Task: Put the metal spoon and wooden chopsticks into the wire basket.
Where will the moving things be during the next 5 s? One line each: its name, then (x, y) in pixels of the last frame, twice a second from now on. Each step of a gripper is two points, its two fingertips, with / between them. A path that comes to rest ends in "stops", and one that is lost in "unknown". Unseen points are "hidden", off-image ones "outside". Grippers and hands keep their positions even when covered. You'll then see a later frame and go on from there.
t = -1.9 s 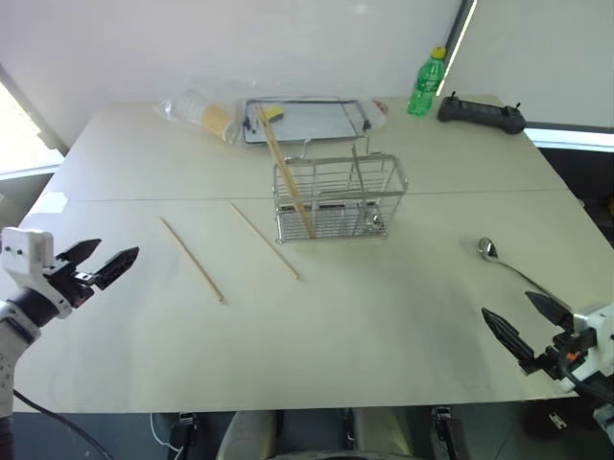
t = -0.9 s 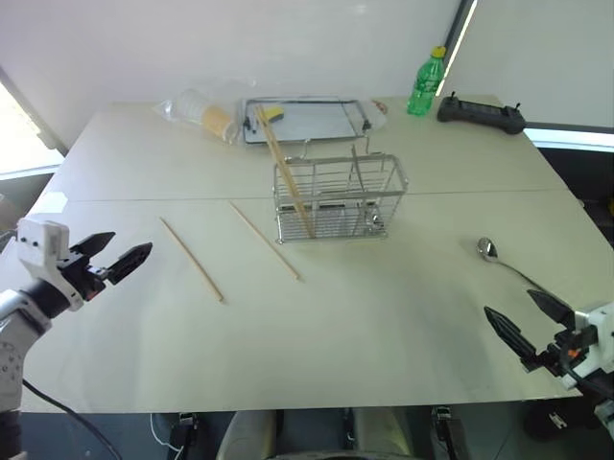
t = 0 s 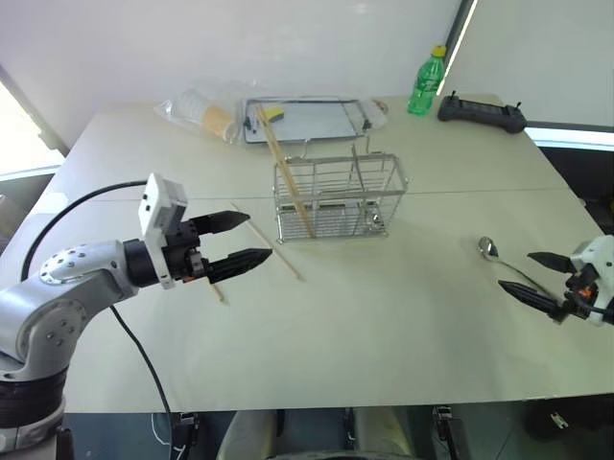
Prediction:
metal spoon: (523, 274) (523, 274) (517, 275) (511, 276) (505, 278) (502, 233) (499, 188) (437, 128) (376, 106) (355, 167) (356, 186)
left gripper: (250, 217)/(272, 250) (262, 217)/(278, 260) (265, 213)/(281, 257) (267, 210)/(284, 255) (271, 208)/(287, 255) (271, 204)/(286, 251) (271, 200)/(286, 246) (271, 190)/(288, 235) (269, 183)/(288, 227) (267, 180)/(287, 223) (258, 168)/(281, 208)
right gripper: (498, 281)/(527, 255) (493, 279)/(518, 263) (497, 279)/(514, 267) (500, 280)/(511, 271) (502, 280)/(507, 276) (499, 239)/(504, 235) (496, 198)/(501, 194) (433, 141)/(439, 136) (372, 112)/(379, 108) (347, 117)/(384, 106) (375, 127)/(416, 110)

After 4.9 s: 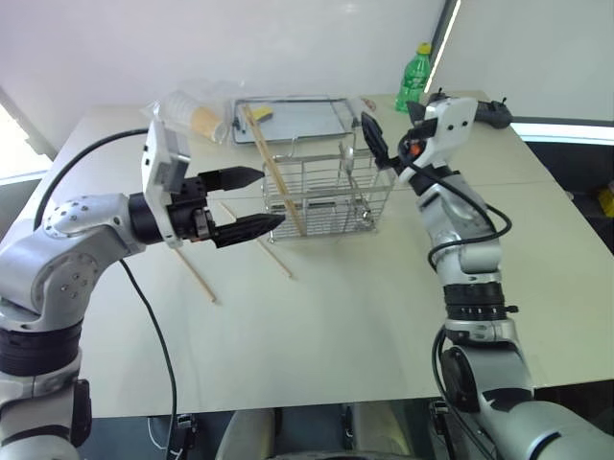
metal spoon: (356, 185) (358, 188) (366, 190) (374, 192) (374, 192) (380, 192) stops
wooden chopstick: (184, 261) (184, 261) (188, 259) (193, 256) (193, 256) (189, 260) (189, 259) (159, 180) (236, 87) (299, 86) (311, 137)
wooden chopstick: (257, 240) (257, 240) (261, 239) (266, 238) (266, 238) (270, 237) stops
left gripper: (265, 173)/(286, 217) (232, 147)/(260, 175) (191, 167)/(221, 183) (147, 198)/(178, 202) (153, 219)/(186, 209) (163, 227)/(176, 224) (165, 227)/(173, 226) (132, 146)/(139, 143) (218, 42)/(224, 41) (294, 2)/(307, 2) (281, 1)/(309, 2)
right gripper: (363, 112)/(408, 102) (423, 185)/(451, 144) (425, 222)/(449, 175) (413, 251)/(436, 202) (409, 275)/(431, 226) (407, 284)/(428, 234) (407, 283)/(428, 233) (407, 280)/(429, 230) (409, 278)/(431, 228) (413, 275)/(436, 228) (414, 273)/(440, 228)

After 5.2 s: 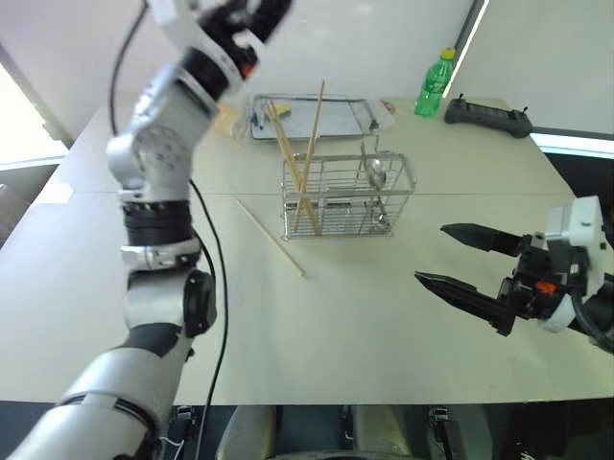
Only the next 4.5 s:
wooden chopstick: (272, 237) (272, 237) (272, 237) (272, 237) (272, 237) (270, 237) (226, 196) (196, 123) (270, 98) (301, 100)
left gripper: (259, 0)/(295, 0) (212, 126)/(247, 123) (208, 189)/(241, 182) (225, 203)/(255, 194) (236, 210)/(257, 203) (241, 210)/(248, 207) (195, 165)/(202, 162) (167, 76)/(174, 74) (266, 27)/(272, 28) (306, 20)/(312, 23)
right gripper: (414, 273)/(440, 228) (404, 273)/(429, 229) (395, 277)/(420, 232) (394, 275)/(421, 232) (390, 276)/(419, 233) (388, 273)/(419, 230) (389, 269)/(420, 226) (393, 267)/(424, 224) (397, 265)/(428, 222) (399, 263)/(430, 221)

